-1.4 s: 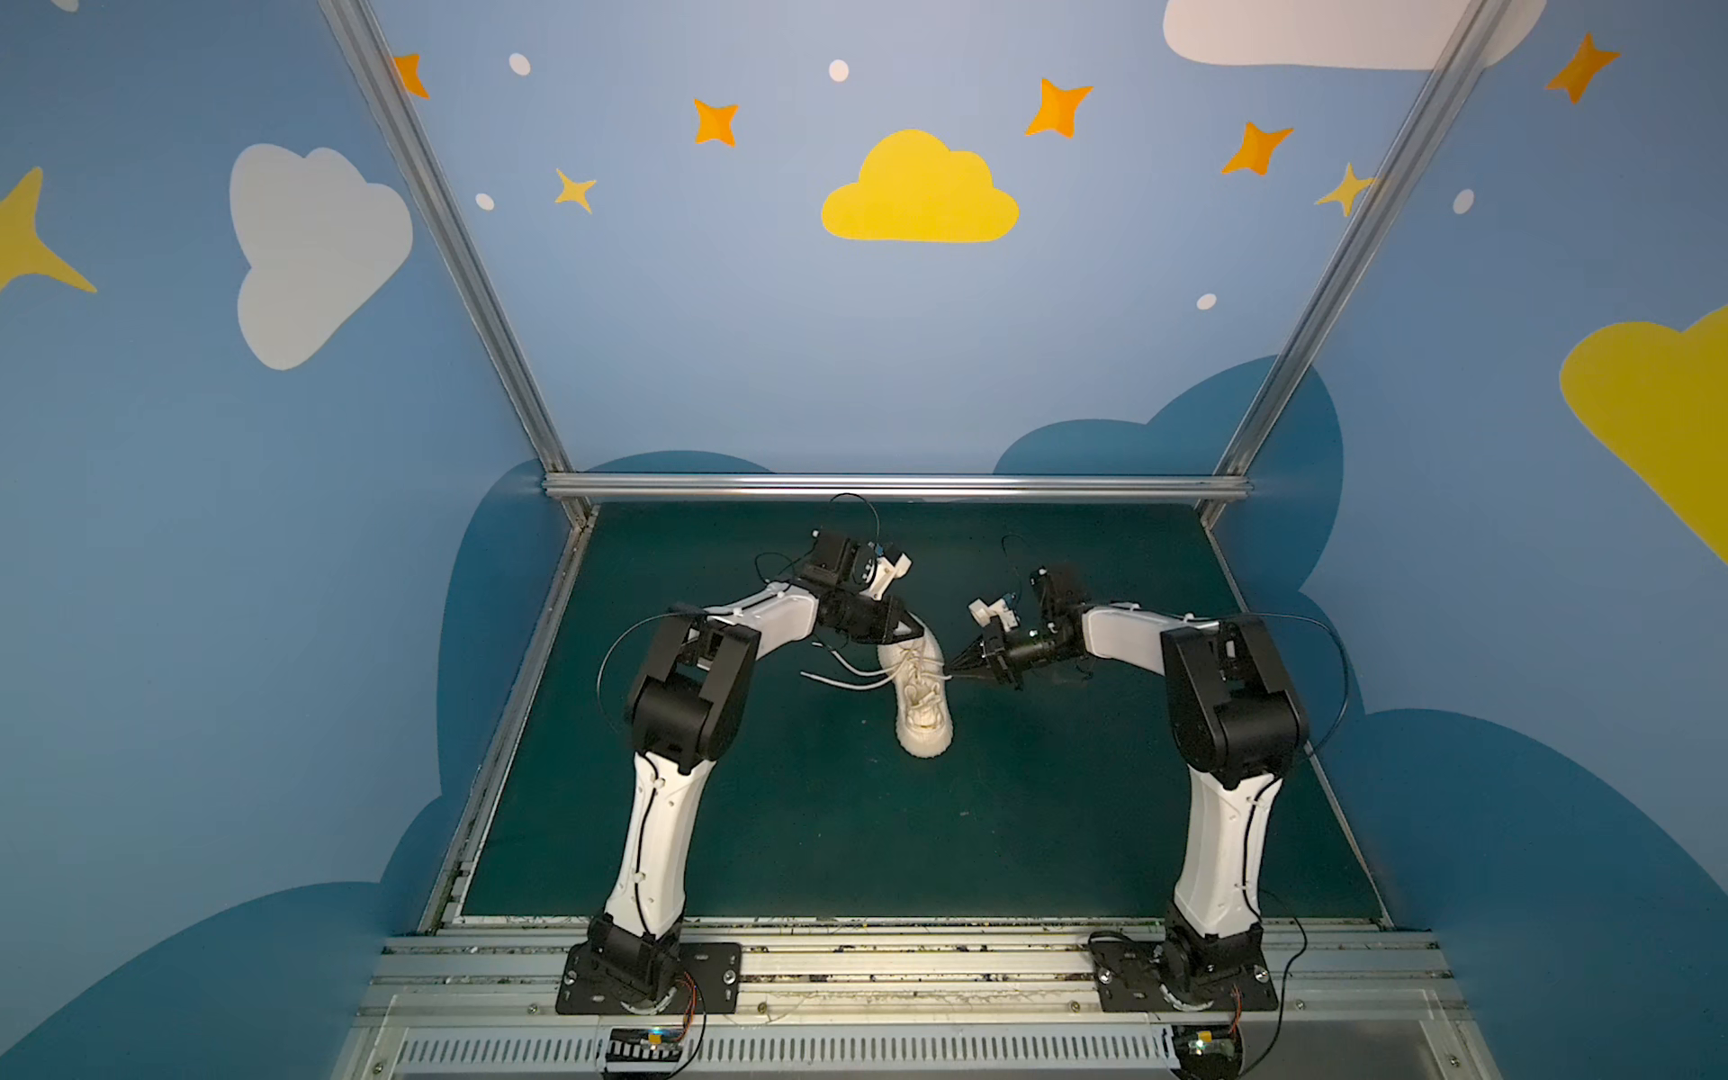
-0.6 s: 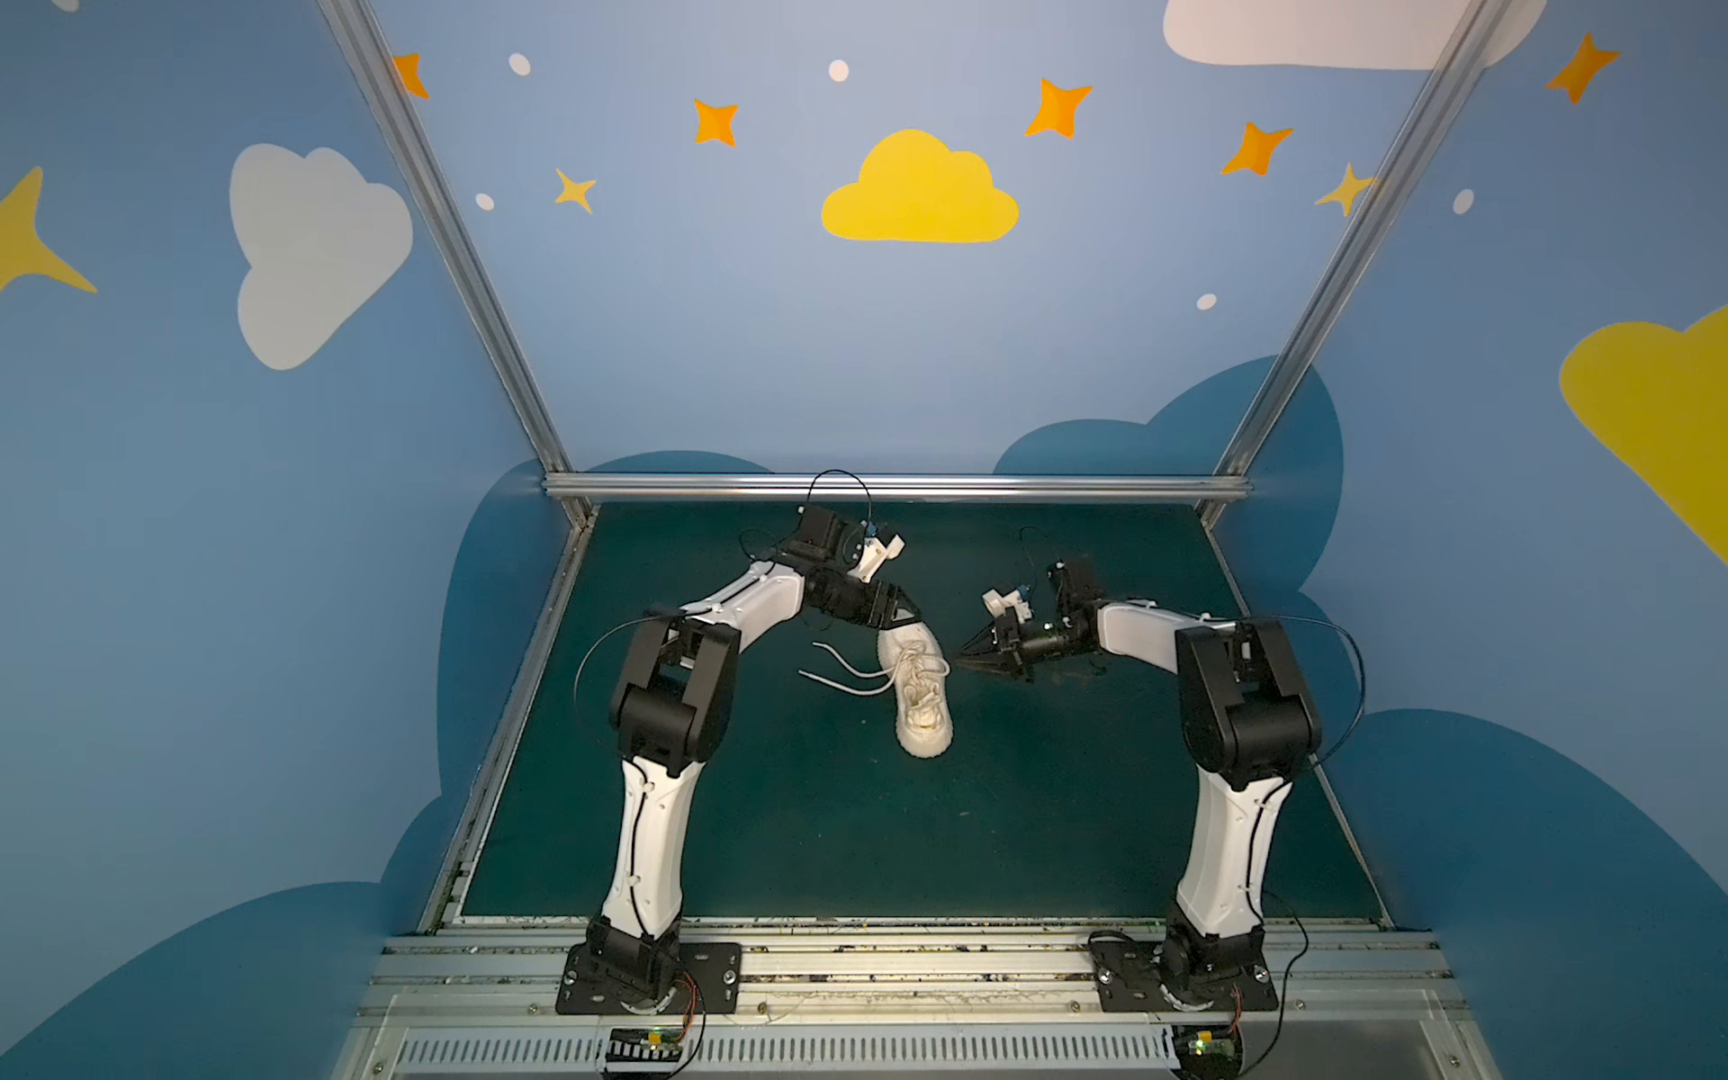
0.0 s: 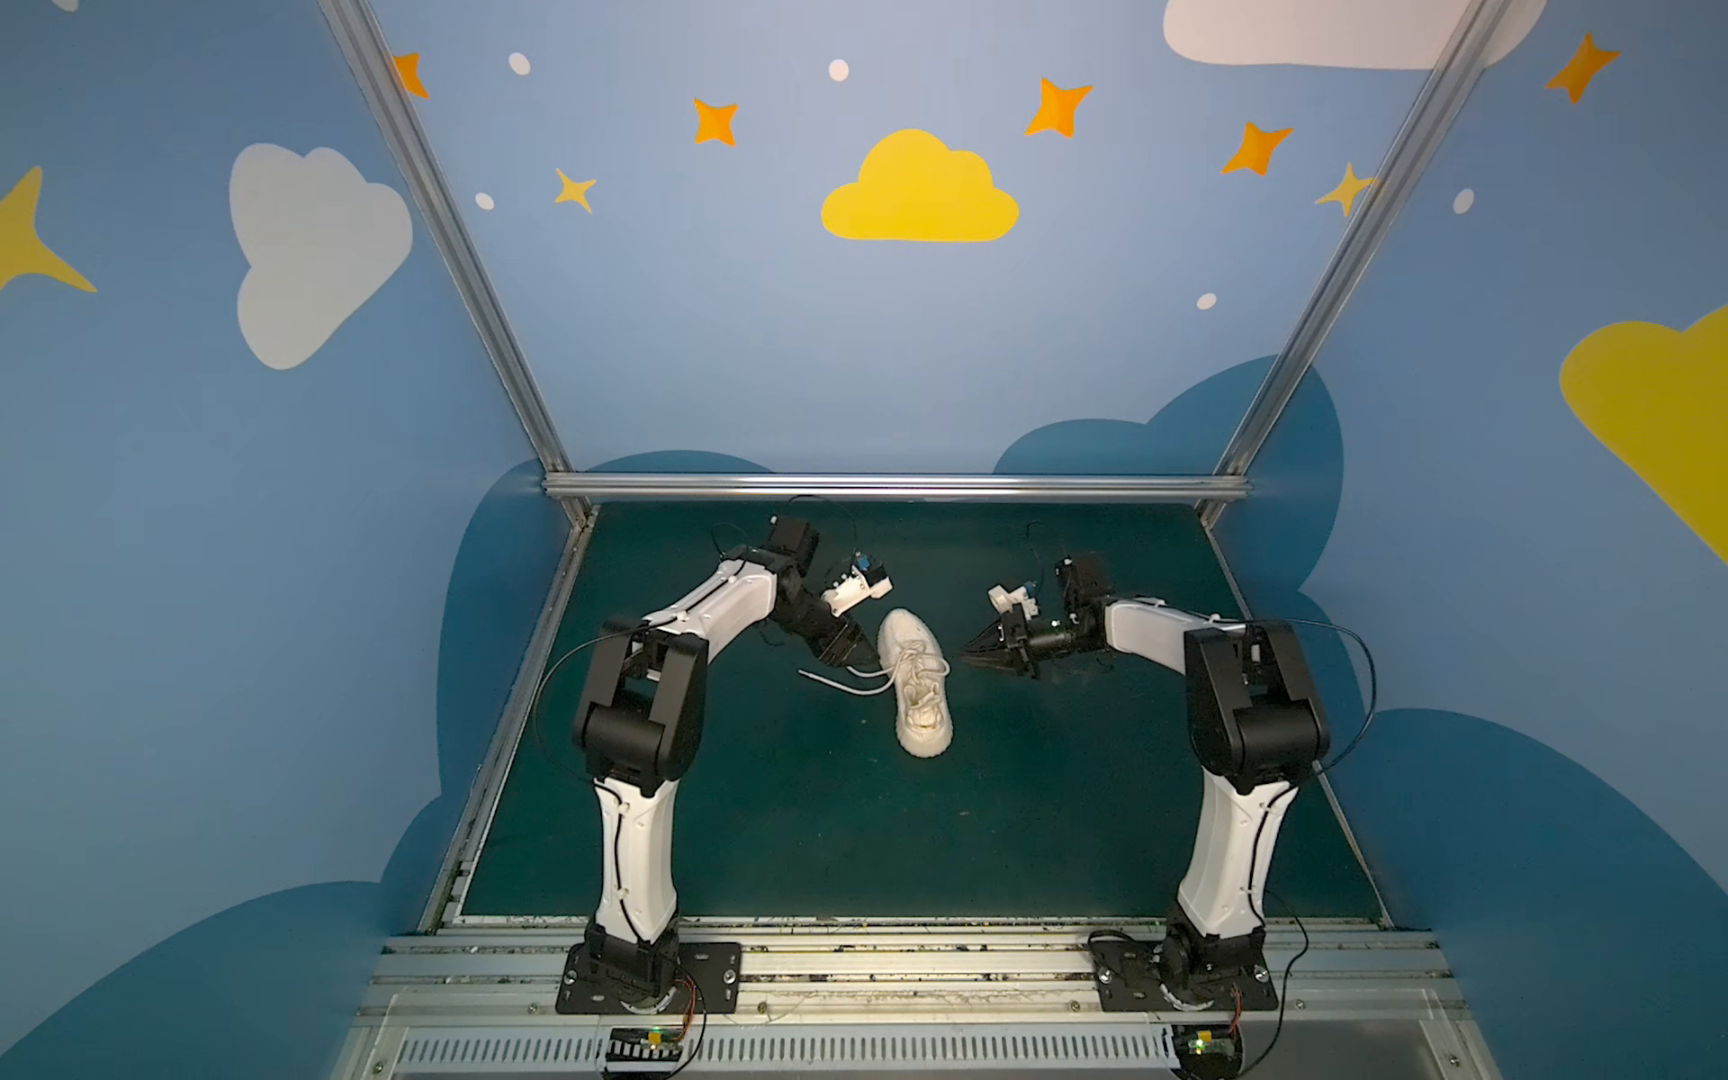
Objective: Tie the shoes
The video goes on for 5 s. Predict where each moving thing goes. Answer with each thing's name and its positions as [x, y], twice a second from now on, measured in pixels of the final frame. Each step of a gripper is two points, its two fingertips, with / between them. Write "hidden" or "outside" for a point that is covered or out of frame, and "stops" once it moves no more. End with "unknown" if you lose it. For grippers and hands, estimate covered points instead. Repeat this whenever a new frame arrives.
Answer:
left gripper: [875, 653]/[861, 667] [875, 659]/[861, 669] [875, 665]/[861, 671] [874, 668]/[863, 672] [873, 669]/[865, 672] [873, 670]/[868, 672] [878, 669]/[873, 671] [895, 665]/[889, 667] [912, 663]/[906, 666] stops
right gripper: [964, 648]/[969, 661] [965, 649]/[970, 663] [966, 650]/[972, 664] [960, 644]/[965, 658] [949, 633]/[954, 647] [929, 627]/[935, 642] [909, 632]/[914, 647] [908, 639]/[913, 650] [916, 645]/[919, 651] [932, 652]/[935, 657] [948, 659]/[950, 664]

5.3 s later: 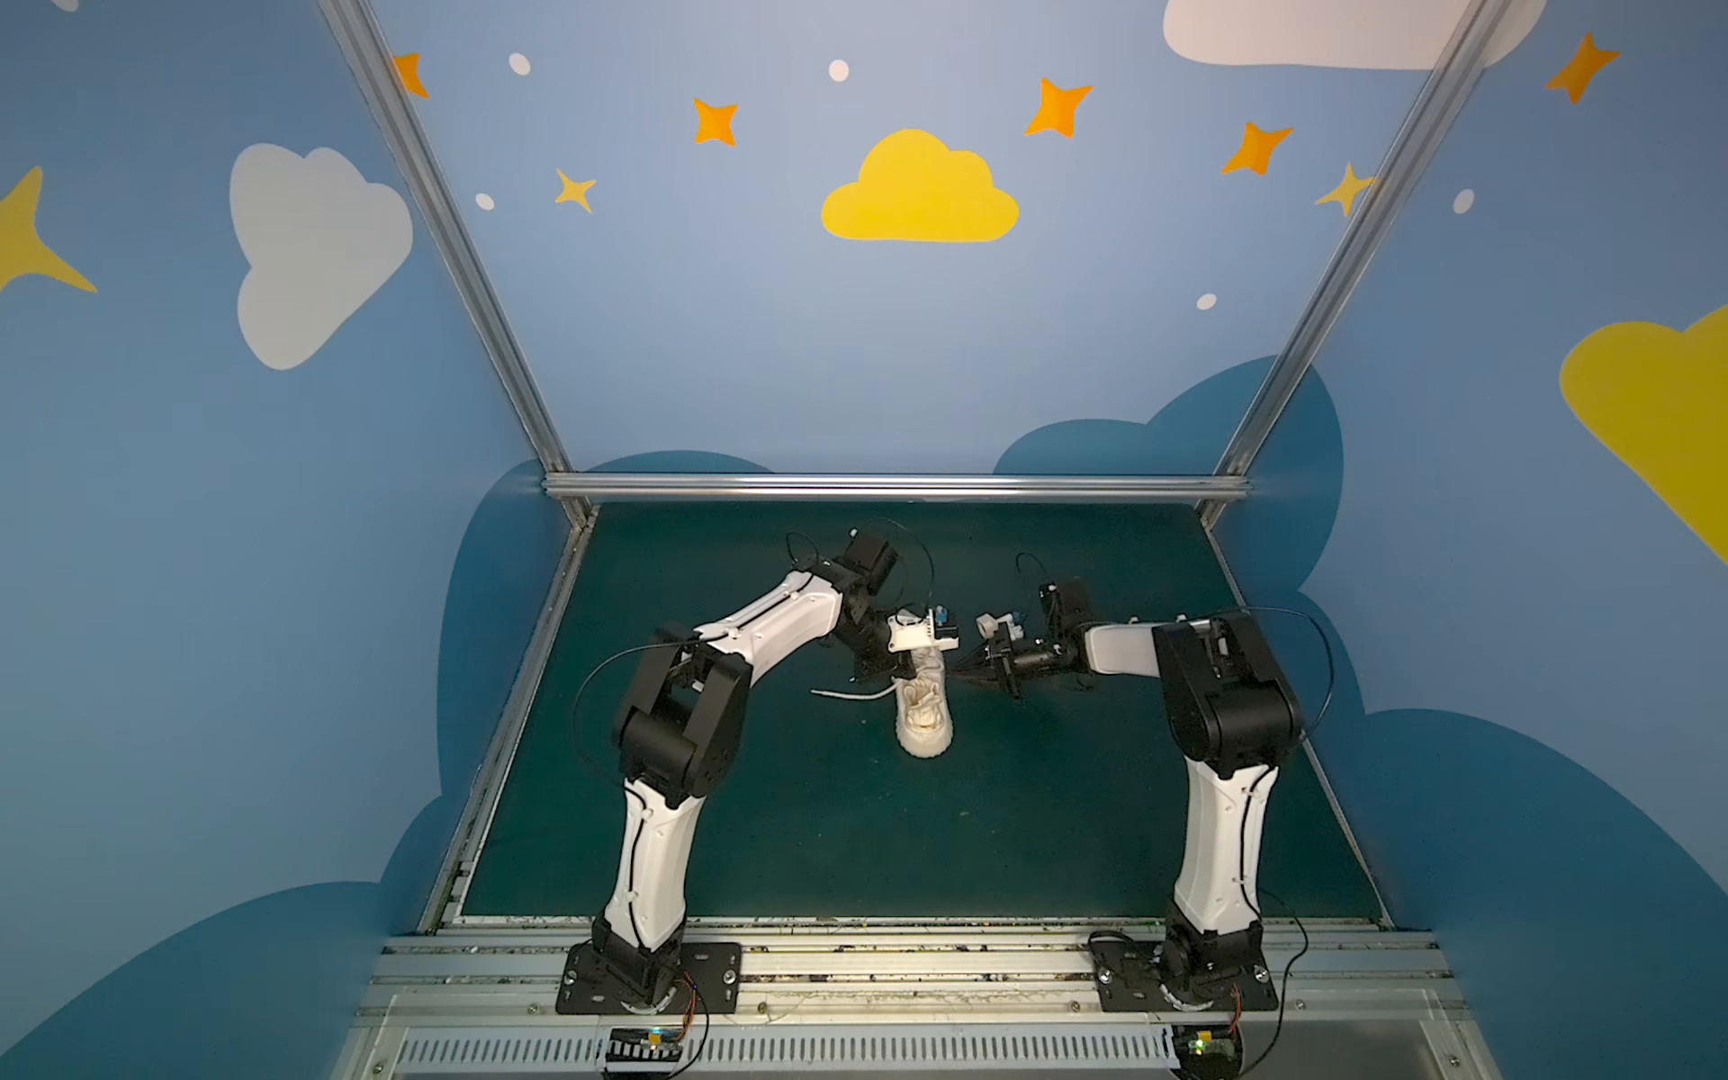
left gripper: [907, 672]/[902, 675] [907, 672]/[902, 675] [908, 672]/[903, 675] [911, 672]/[905, 675] [912, 672]/[906, 674] [911, 669]/[903, 672] [917, 667]/[898, 672] [911, 661]/[891, 670] [894, 637]/[877, 651] [926, 621]/[913, 634] [940, 637]/[926, 648]
right gripper: [950, 670]/[953, 675] [937, 668]/[940, 673] [930, 661]/[932, 666] stops

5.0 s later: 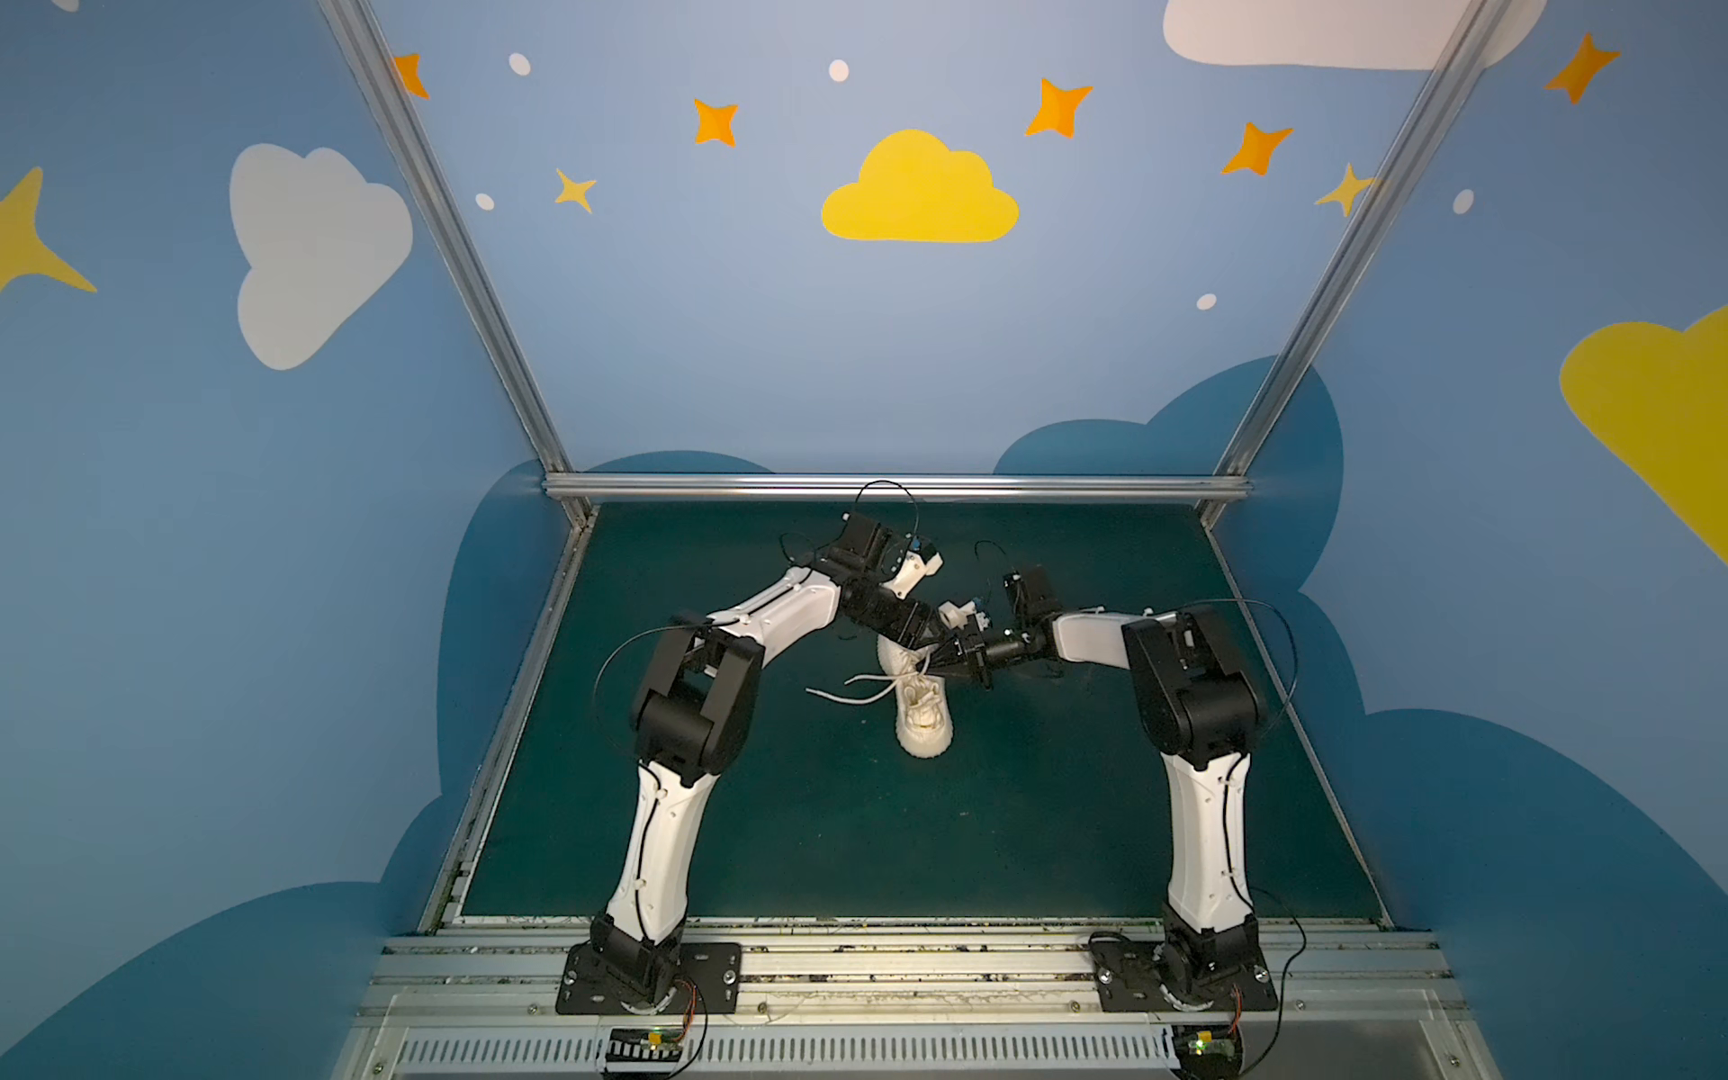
left gripper: [940, 637]/[926, 648] [936, 640]/[926, 649] [933, 643]/[926, 650] [927, 640]/[923, 645] [917, 624]/[914, 629] [901, 624]/[898, 630] [886, 626]/[883, 631] [875, 632]/[872, 637] [875, 632]/[872, 637] [891, 626]/[880, 651] [896, 663]/[886, 684]
right gripper: [923, 664]/[926, 670] [923, 664]/[926, 670] [923, 664]/[926, 670] [925, 665]/[928, 670] [936, 667]/[939, 672] [946, 671]/[949, 676] [956, 681]/[959, 686] [967, 686]/[969, 691] [969, 688]/[972, 694] [972, 678]/[977, 702] [966, 655]/[974, 674]

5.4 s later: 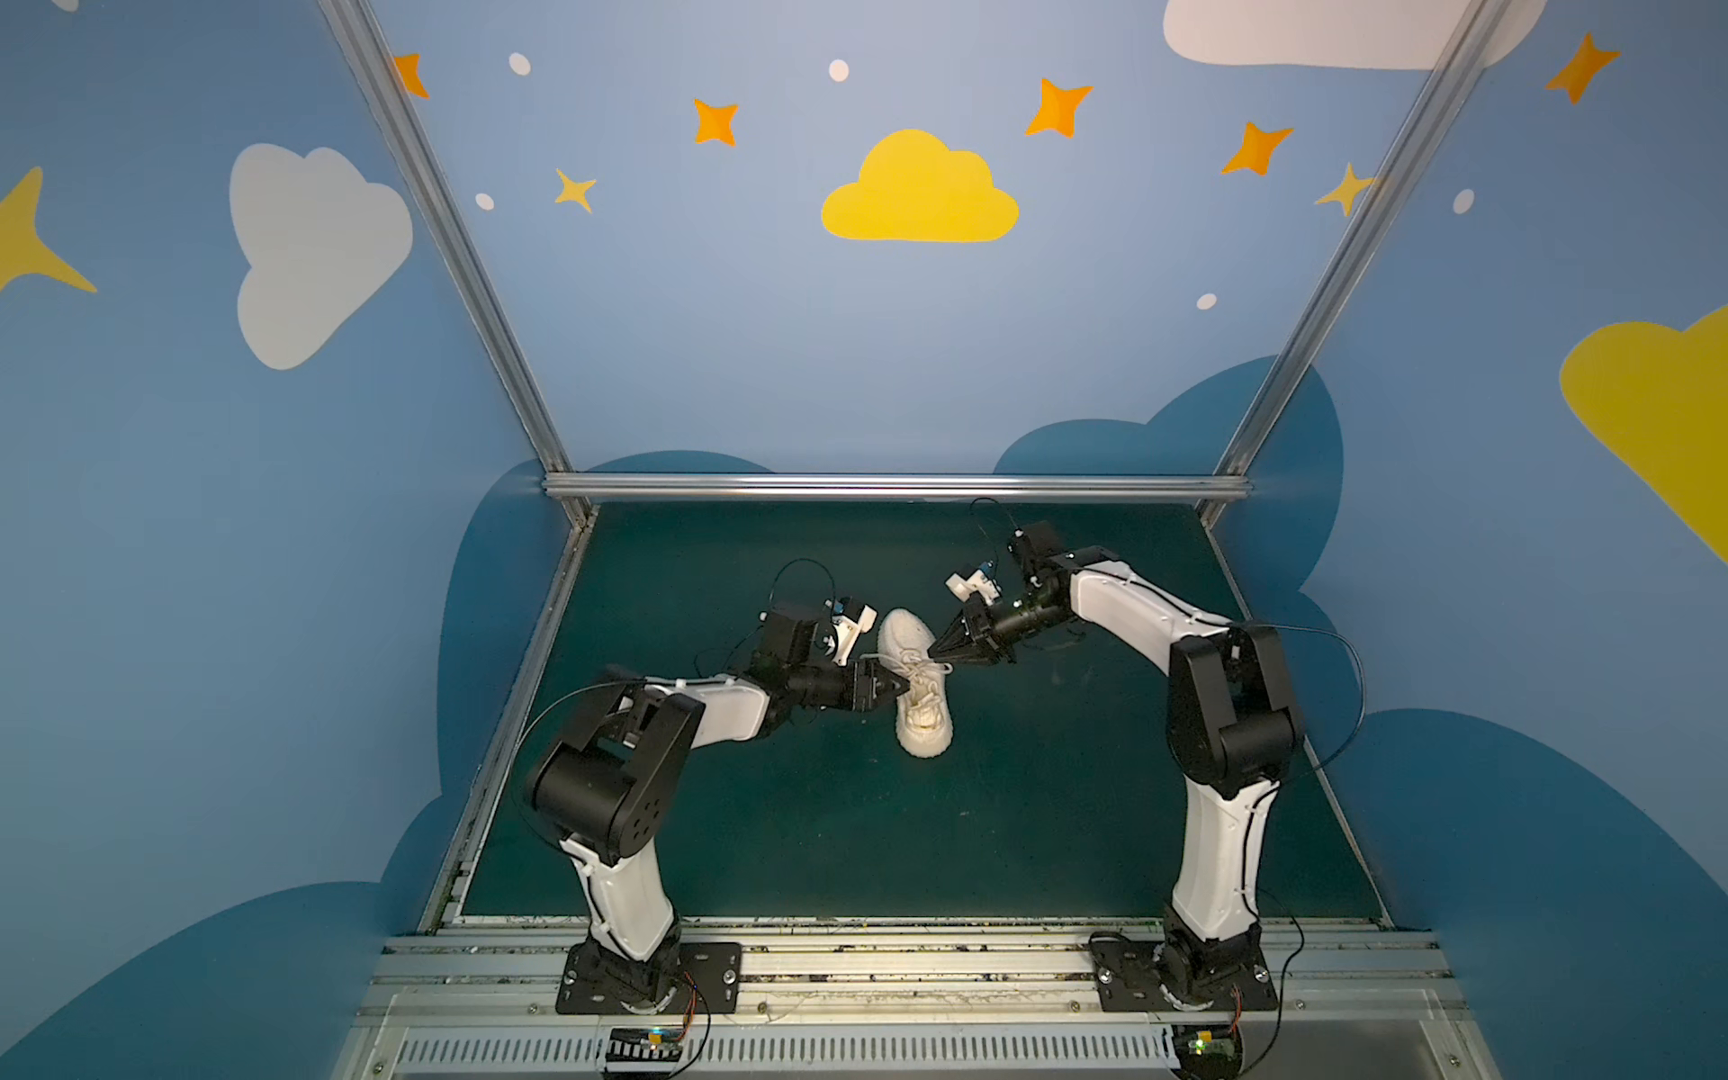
left gripper: [907, 678]/[899, 697] [905, 682]/[899, 697] [907, 685]/[901, 697] [905, 688]/[902, 694] [898, 689]/[895, 694] [892, 693]/[889, 698] [880, 701]/[877, 707] [865, 710]/[860, 720] [863, 697]/[856, 716] [874, 679]/[868, 699] [892, 664]/[889, 679]

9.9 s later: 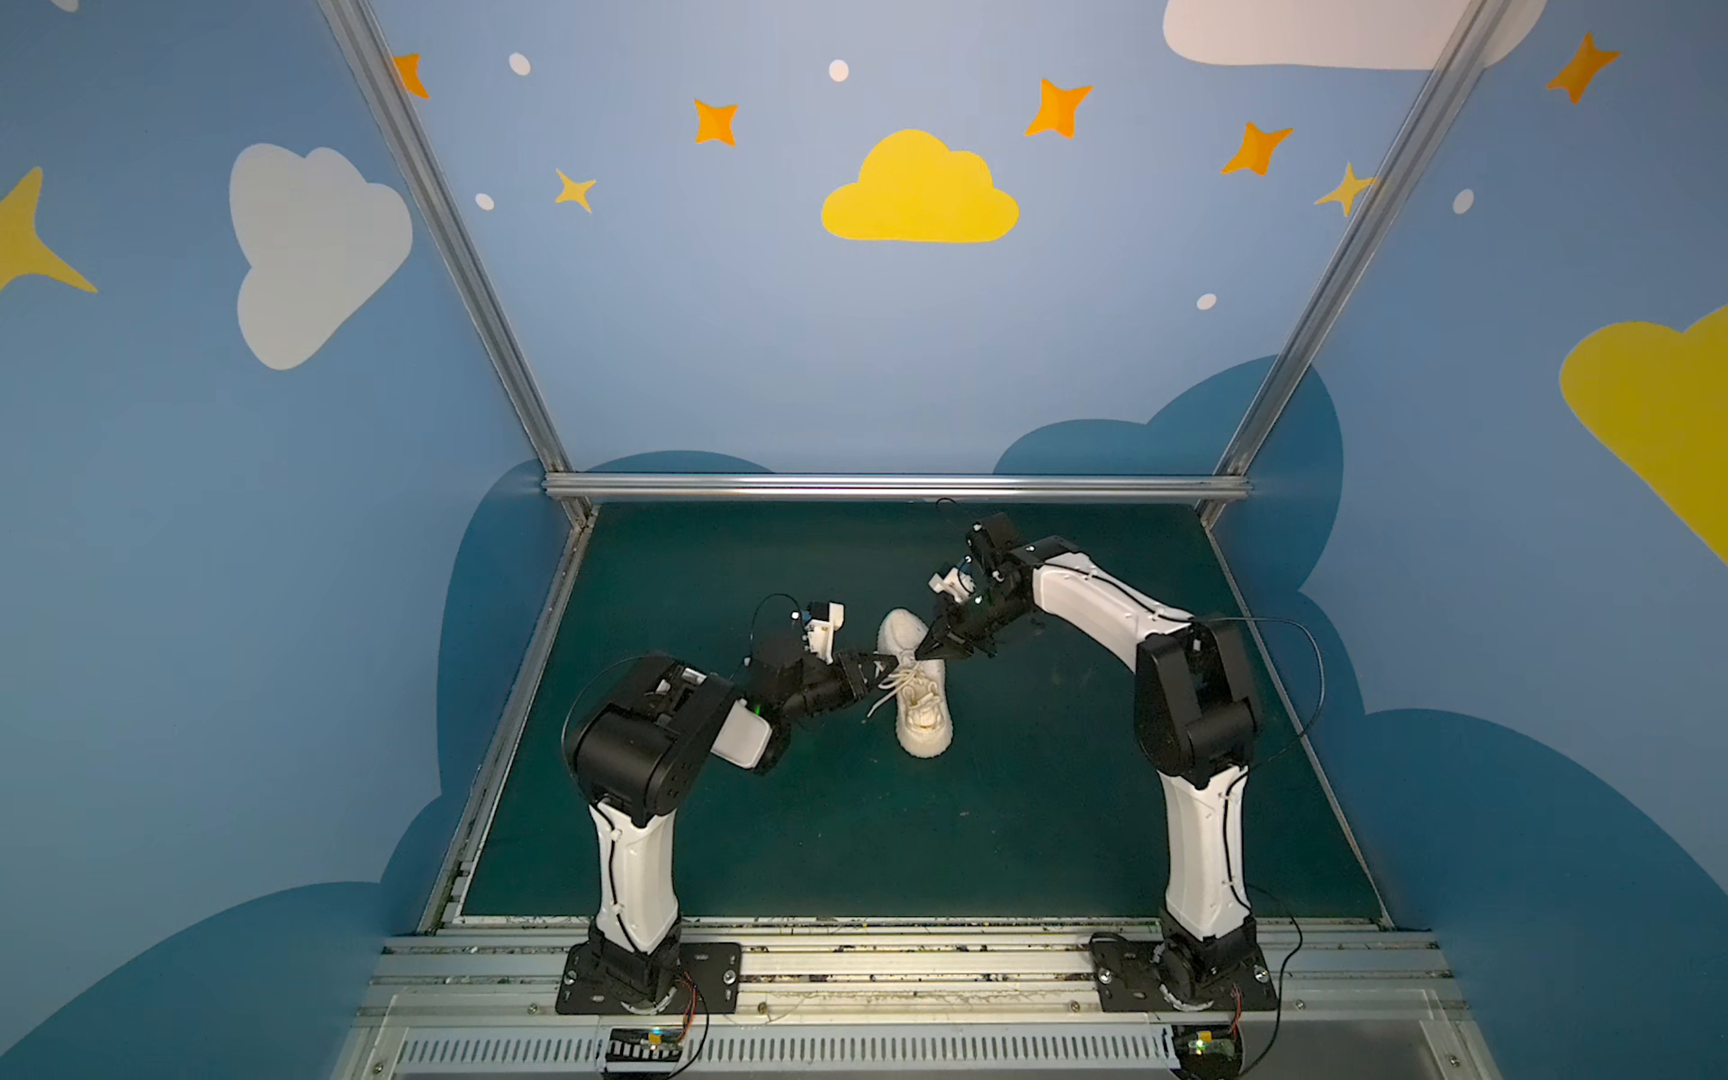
right gripper: [915, 653]/[921, 659] [938, 658]/[941, 663] [953, 667]/[956, 672] [951, 646]/[960, 655] [923, 648]/[935, 662] [905, 652]/[921, 668] [902, 656]/[918, 670] [913, 664]/[918, 667] [915, 651]/[921, 656] [926, 659]/[932, 664] [937, 667]/[940, 672]

